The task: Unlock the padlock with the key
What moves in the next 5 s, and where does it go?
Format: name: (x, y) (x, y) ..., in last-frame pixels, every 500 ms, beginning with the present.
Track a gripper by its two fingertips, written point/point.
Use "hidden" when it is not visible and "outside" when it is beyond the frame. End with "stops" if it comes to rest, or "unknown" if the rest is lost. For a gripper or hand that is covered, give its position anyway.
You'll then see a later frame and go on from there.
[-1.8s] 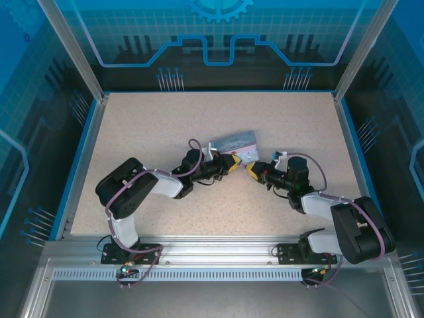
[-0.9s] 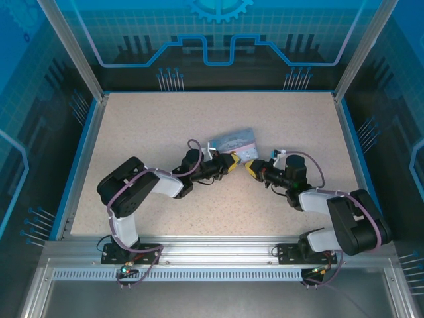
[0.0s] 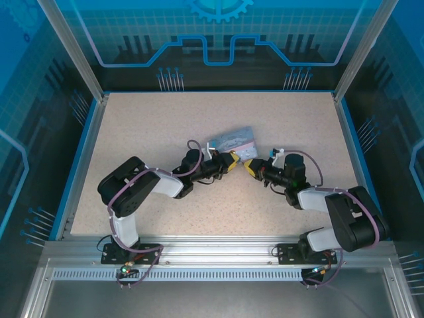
light blue cartoon tin box: (233, 146) (233, 144) (231, 143) (229, 140) (227, 138) (225, 140) (228, 144) (230, 146) (231, 148) stops
small blue padlock: (237, 157) (237, 156) (235, 154) (234, 152) (231, 152) (229, 156) (230, 162) (231, 164) stops
small metal keys on a ring: (242, 164) (242, 164) (240, 161) (238, 158) (235, 157) (234, 161) (234, 169) (234, 171) stops
robot's left gripper: (237, 160)/(237, 160) (237, 160)/(237, 160) (235, 157)/(235, 156) (235, 155)/(235, 154) (232, 154)/(232, 154) (230, 159)/(231, 159) (231, 166)/(232, 165) (230, 167)/(230, 166) (230, 168)/(230, 168) stops
robot's right gripper: (245, 164)/(245, 164) (245, 163)/(245, 163) (243, 159)/(243, 160) (239, 155)/(239, 155) (236, 154)/(237, 155) (234, 159)/(234, 160) (231, 157)/(234, 169) (240, 166)/(250, 172) (236, 179)/(246, 175) (236, 177)/(243, 172) (233, 178)/(240, 173)

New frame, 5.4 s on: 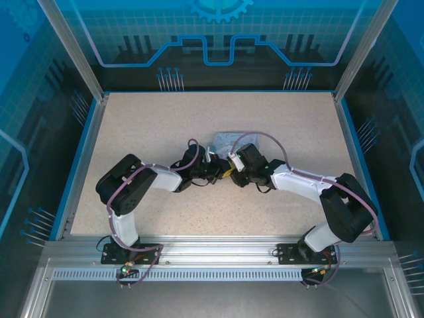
light blue cartoon tin box: (235, 150) (234, 150) (234, 150) (232, 154) (229, 156) (228, 156) (227, 150) (225, 144) (225, 144) (226, 144) (227, 147)
small blue padlock: (232, 167) (232, 168) (232, 168) (228, 172) (223, 174) (221, 174) (223, 170) (225, 165) (225, 165) (225, 165) (229, 169)
small metal keys on a ring: (235, 175) (235, 175) (235, 175) (231, 180) (228, 183) (224, 182) (225, 178) (226, 174) (226, 175) (226, 175) (229, 177)
robot's left gripper: (233, 169)/(233, 169) (232, 169)/(233, 169) (232, 169)/(233, 168) (226, 176)/(227, 176) (218, 182)/(228, 179) (200, 164)/(214, 158) (194, 167)/(209, 159) (194, 167)/(210, 158) (195, 167)/(211, 158) (195, 165)/(211, 155) (196, 164)/(211, 154)
robot's right gripper: (234, 176)/(238, 173) (237, 173)/(237, 173) (238, 171)/(249, 167) (237, 172)/(248, 172) (230, 175)/(241, 176) (222, 180)/(233, 180) (222, 171)/(233, 173) (229, 159)/(239, 162) (222, 170)/(231, 172) (223, 167)/(225, 167) (231, 170)/(231, 170)

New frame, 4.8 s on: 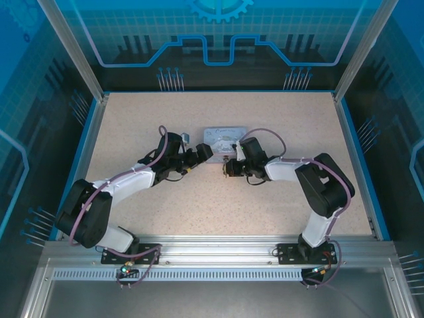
light blue cartoon tin box: (226, 145) (229, 151) (231, 152) (231, 152) (231, 152) (231, 152) (231, 152) (233, 152) stops
small blue padlock: (225, 166) (235, 172) (235, 173) (235, 173) (235, 173) (236, 173) (236, 173) (239, 172) (241, 172) stops
small metal keys on a ring: (226, 174) (233, 182) (237, 181) (237, 180) (237, 180) (238, 181) (238, 181) (240, 182) stops
robot's right gripper: (227, 169)/(227, 169) (236, 174)/(236, 174) (239, 177)/(250, 177) (242, 175)/(253, 176) (239, 176)/(247, 176) (236, 176)/(242, 176) (235, 174)/(239, 174) (236, 174)/(237, 174) (238, 174)/(241, 175) (240, 175)/(243, 176) (242, 176)/(243, 176)

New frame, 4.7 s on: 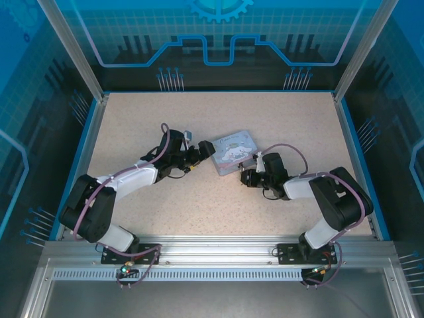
robot's left gripper: (199, 162)/(214, 151) (199, 162)/(214, 151) (200, 153)/(220, 148) (198, 154)/(220, 155) (201, 153)/(222, 155) stops
robot's right gripper: (241, 176)/(244, 176) (242, 176)/(243, 176) (243, 176)/(243, 176) (243, 176)/(243, 176) (243, 176)/(243, 176) (243, 176)/(243, 176) (242, 176)/(242, 176) (240, 174)/(240, 174) (243, 173)/(243, 173) (243, 167)/(243, 167) (246, 166)/(247, 166)

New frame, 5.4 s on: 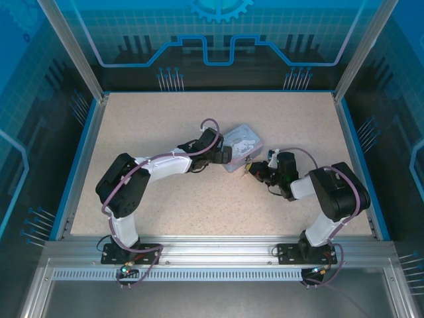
small blue padlock: (248, 165) (248, 164) (249, 160) (249, 157) (252, 146) (259, 153) (264, 162) (268, 176) (277, 180) (280, 182) (280, 182)
small metal keys on a ring: (244, 173) (245, 171) (245, 169) (245, 165) (249, 153) (256, 160) (262, 170) (265, 183) (271, 186) (274, 187) (274, 187)
robot's left gripper: (204, 152)/(226, 154) (205, 152)/(226, 154) (205, 153)/(226, 154) (206, 153)/(227, 154) (206, 152)/(227, 154) (206, 152)/(227, 153) (204, 154)/(226, 155) (193, 156)/(216, 157) (177, 157)/(201, 156) (168, 156)/(192, 154) (146, 144)/(172, 142)
robot's right gripper: (248, 168)/(249, 168) (248, 166)/(248, 166) (248, 163)/(248, 164) (248, 159)/(249, 160) (251, 149)/(252, 150) (260, 153)/(261, 153) (263, 166)/(264, 167) (267, 180)/(268, 181) (276, 182)/(279, 186) (287, 168)/(299, 185) (310, 151)/(329, 166)

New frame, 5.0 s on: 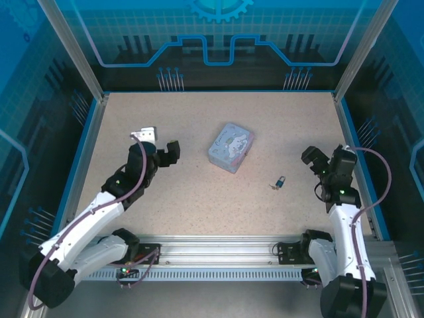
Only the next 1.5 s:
robot's left gripper: (147, 144)/(173, 142) (129, 140)/(155, 138) (131, 150)/(155, 148) (136, 148)/(158, 148)
robot's right gripper: (310, 152)/(328, 167) (290, 147)/(314, 151) (284, 151)/(308, 152) (276, 148)/(298, 146)

